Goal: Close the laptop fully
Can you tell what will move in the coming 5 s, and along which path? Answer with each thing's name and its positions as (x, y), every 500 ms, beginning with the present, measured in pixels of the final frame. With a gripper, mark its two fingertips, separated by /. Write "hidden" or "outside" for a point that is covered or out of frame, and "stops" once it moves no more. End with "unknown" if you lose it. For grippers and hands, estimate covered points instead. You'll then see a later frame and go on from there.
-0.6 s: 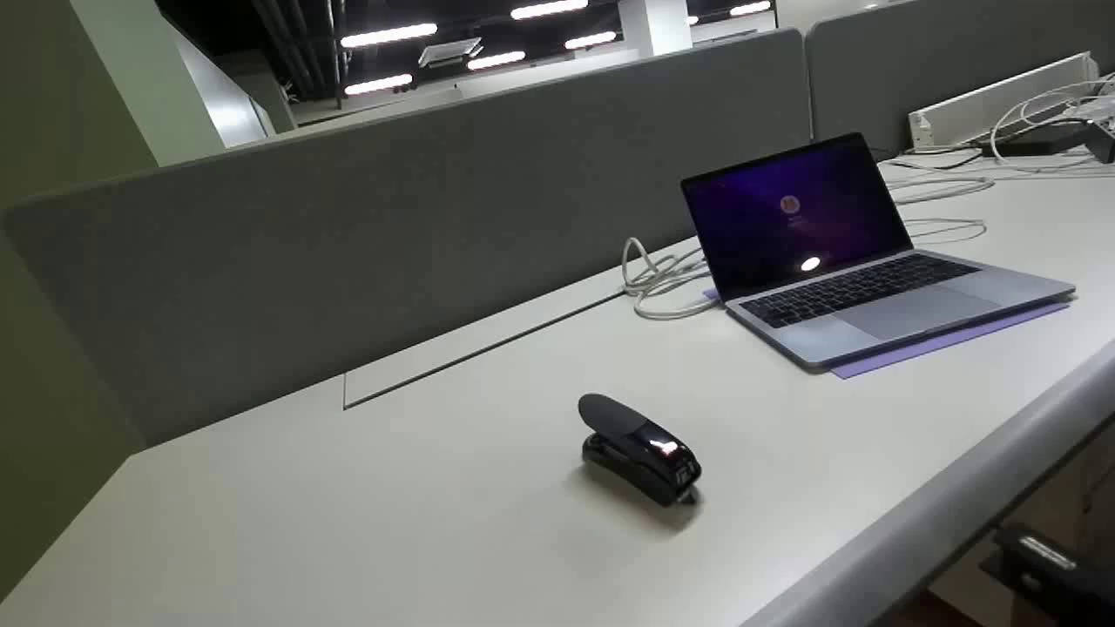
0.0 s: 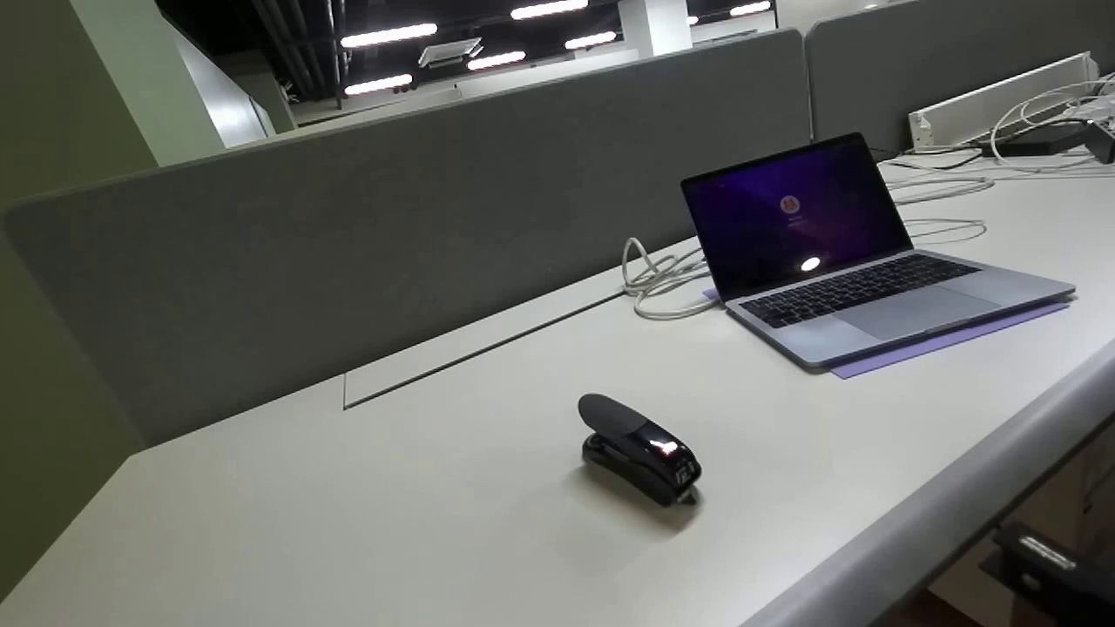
black robot gripper: outside outside outside outside outside outside (793, 28)/(847, 30) (770, 80)/(823, 79) (765, 100)/(817, 97) (766, 116)/(818, 113) (759, 140)/(810, 134)

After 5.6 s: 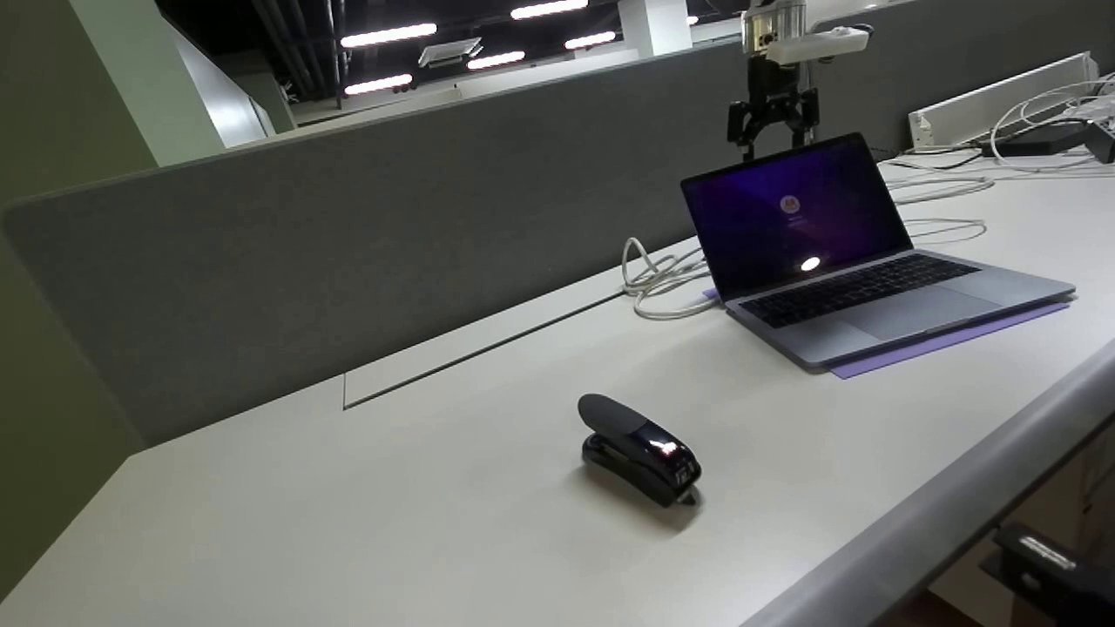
gray laptop: (845, 256) (846, 255) (847, 254) (852, 252) (857, 249) (865, 256) (874, 264) (885, 283) (891, 297) (893, 304) (894, 308)
black robot gripper: (747, 169)/(798, 160) (741, 178)/(794, 169) (737, 181)/(791, 171) (743, 184)/(803, 171) (750, 188)/(815, 172) (761, 202)/(829, 182) (774, 217)/(843, 194) (815, 241)/(885, 212) (837, 269)/(909, 241) (837, 292)/(908, 275) (833, 312)/(902, 308)

